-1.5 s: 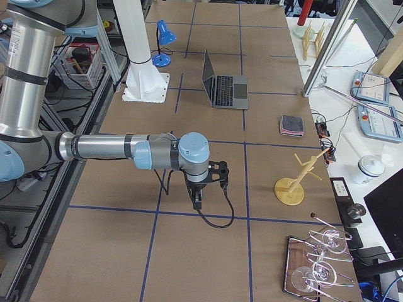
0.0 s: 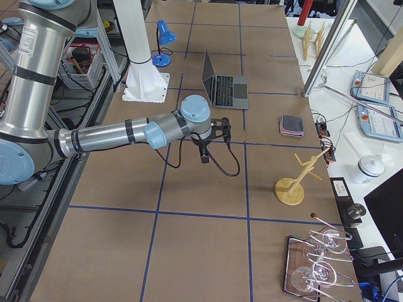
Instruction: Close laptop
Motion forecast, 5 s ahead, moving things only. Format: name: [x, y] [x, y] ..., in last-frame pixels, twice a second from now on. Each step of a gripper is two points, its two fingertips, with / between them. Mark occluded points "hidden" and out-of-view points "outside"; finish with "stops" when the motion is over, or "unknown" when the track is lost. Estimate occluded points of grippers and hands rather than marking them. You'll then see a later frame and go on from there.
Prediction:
robot's left gripper: outside [224, 11]/[221, 15] [214, 27]/[211, 28] [210, 39]/[206, 40] [201, 52]/[199, 52] [195, 59]/[195, 59] [198, 59]/[198, 59] [200, 59]/[200, 59] [205, 58]/[205, 57] [209, 57]/[209, 57] [212, 55]/[212, 55]
robot's right gripper: [204, 138]/[206, 158] [201, 116]/[201, 134] [191, 99]/[190, 116] [184, 84]/[183, 99] [186, 78]/[186, 87] [189, 81]/[189, 82] [193, 81]/[193, 81] [198, 80]/[198, 80] [202, 80]/[202, 80] [206, 79]/[206, 79] [212, 79]/[212, 79]

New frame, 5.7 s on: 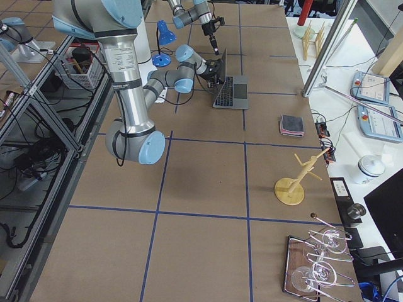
robot's left gripper: [217, 58]/[217, 58] [224, 62]/[224, 62] [229, 67]/[229, 67] [232, 74]/[232, 74] [235, 77]/[235, 77] [234, 69]/[235, 72] [226, 51]/[227, 57] [227, 23]/[224, 30] [227, 1]/[224, 6] outside/[216, 1] outside
robot's right gripper: [221, 84]/[221, 84] [226, 87]/[226, 87] [230, 91]/[230, 91] [234, 98]/[234, 98] [235, 102]/[235, 102] [233, 100]/[231, 105] [229, 98]/[229, 109] [229, 118]/[232, 130] [222, 152]/[229, 168] [203, 181]/[205, 202] [199, 187]/[198, 208]

